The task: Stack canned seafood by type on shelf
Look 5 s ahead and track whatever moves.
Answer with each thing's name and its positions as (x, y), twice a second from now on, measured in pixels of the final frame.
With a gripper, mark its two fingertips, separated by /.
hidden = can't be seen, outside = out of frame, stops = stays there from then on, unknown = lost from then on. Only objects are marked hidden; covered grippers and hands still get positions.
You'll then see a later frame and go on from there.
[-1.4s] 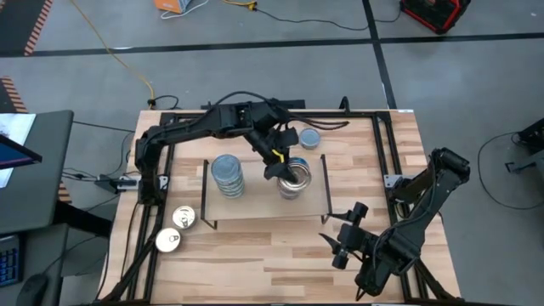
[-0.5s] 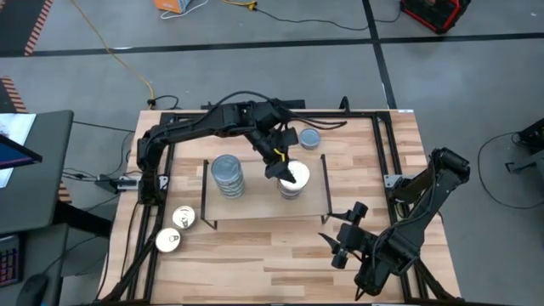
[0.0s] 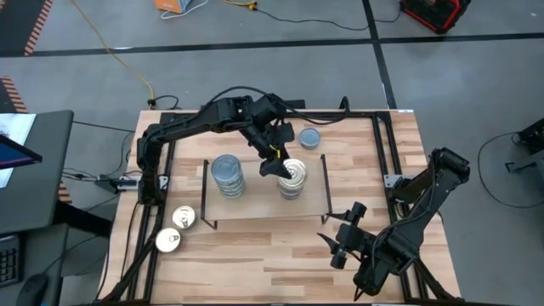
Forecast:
robot's left gripper: (290, 164)/(290, 177) (292, 162)/(291, 177) (290, 162)/(288, 178) (280, 135)/(278, 156) (229, 178)/(227, 199) (192, 220)/(190, 238) (176, 240)/(176, 254) (174, 240)/(176, 252) (170, 239)/(172, 250) (174, 245)/(175, 249) (177, 252)/(178, 257)
robot's right gripper: (318, 232)/(326, 213) (318, 232)/(326, 213) (318, 232)/(326, 213) (318, 232)/(326, 213) (318, 233)/(326, 214) (314, 227)/(323, 208) (314, 226)/(322, 208) (306, 219)/(314, 201) (303, 221)/(311, 202) stops

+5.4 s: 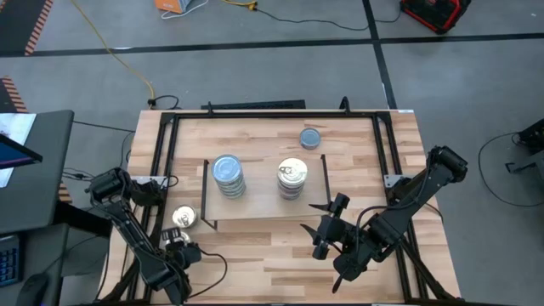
robot's left gripper: (182, 250)/(183, 254) (186, 252)/(186, 252) (184, 248)/(185, 257) (186, 248)/(186, 249) (186, 249)/(186, 253) (189, 261)/(189, 261) (185, 266)/(185, 266) (191, 259)/(182, 270) (193, 247)/(177, 259) (189, 238)/(176, 243) (195, 244)/(186, 251)

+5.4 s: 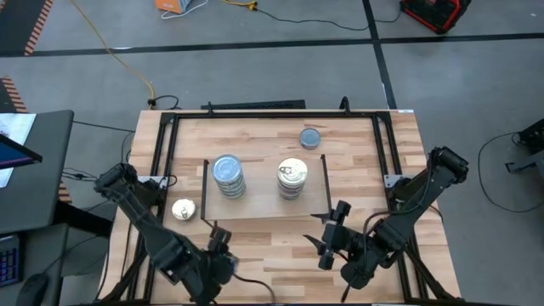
silver pull-tab can with blue label: hidden (266, 237) (271, 178) (285, 162) (289, 164) (290, 167) (291, 170) (292, 168) stops
robot's left gripper: (231, 256)/(226, 269) (269, 227)/(262, 242) (278, 164)/(272, 175) (290, 149)/(285, 158) (293, 157)/(288, 165) (298, 161)/(295, 166) (294, 162)/(292, 166) (295, 158)/(292, 167) (294, 151)/(288, 163) (293, 144)/(286, 159) (258, 127)/(254, 151)
robot's right gripper: (304, 234)/(311, 214) (307, 234)/(314, 214) (310, 232)/(318, 212) (311, 223)/(319, 204) (313, 225)/(321, 206) (313, 225)/(320, 206) (313, 225)/(320, 206) (313, 225)/(320, 206) (313, 225)/(320, 206) (313, 225)/(320, 206) (315, 222)/(324, 204)

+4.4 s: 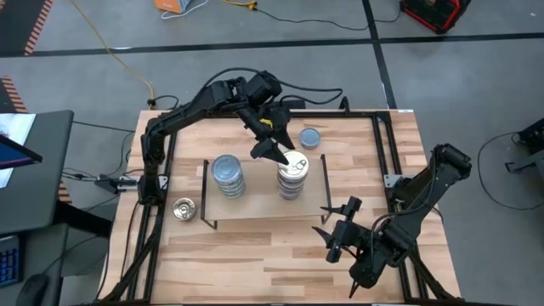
robot's left gripper: (293, 150)/(286, 164) (267, 121)/(263, 145) (223, 163)/(221, 188) (194, 200)/(191, 222) (185, 216)/(182, 236) (185, 220)/(182, 236) (181, 213)/(181, 225) (180, 217)/(180, 220) (178, 224)/(178, 224) (179, 231)/(179, 232) (184, 219)/(184, 232)
robot's right gripper: (313, 225)/(320, 206) (315, 223)/(323, 204) (316, 224)/(325, 205) (309, 218)/(319, 200) (303, 222)/(312, 203) stops

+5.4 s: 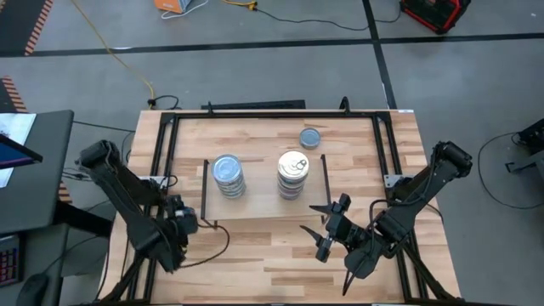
silver pull-tab can with pink and blue label: (181, 216) hidden hidden (168, 258) (222, 229) (256, 181) (286, 169) (292, 165) stops
robot's left gripper: (185, 207)/(187, 227) (183, 204)/(185, 222) (181, 213)/(180, 229) (184, 246)/(181, 257) (224, 234)/(221, 248) (254, 174)/(253, 186) (285, 166)/(282, 173) (289, 158)/(289, 164) (286, 159)/(286, 165) (288, 157)/(288, 165) (289, 155)/(287, 167)
robot's right gripper: (300, 224)/(309, 205) (299, 225)/(308, 206) (300, 228)/(308, 209) (303, 236)/(310, 215) (304, 237)/(311, 216) (309, 240)/(315, 220) (313, 241)/(320, 221) stops

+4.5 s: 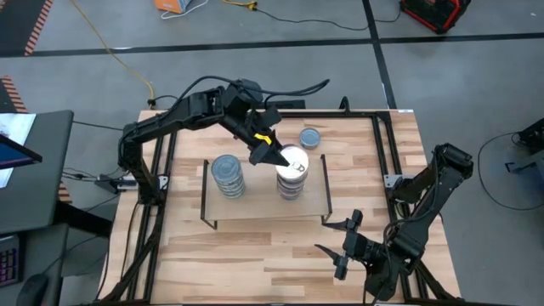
robot's left gripper: (288, 157)/(288, 165) (289, 155)/(287, 167) (282, 156)/(281, 167) (282, 152)/(280, 163) (282, 153)/(281, 165) (280, 150)/(279, 162) (263, 121)/(261, 140) (261, 95)/(260, 111) (250, 90)/(253, 106) (229, 98)/(236, 112) (203, 96)/(216, 105)
robot's right gripper: (315, 244)/(322, 223) (315, 244)/(322, 224) (314, 245)/(321, 225) (313, 243)/(320, 223) (313, 242)/(320, 222) (312, 242)/(319, 222) (321, 242)/(328, 223) (338, 171)/(352, 160) (337, 138)/(350, 126) (331, 119)/(342, 108) (327, 119)/(336, 110)

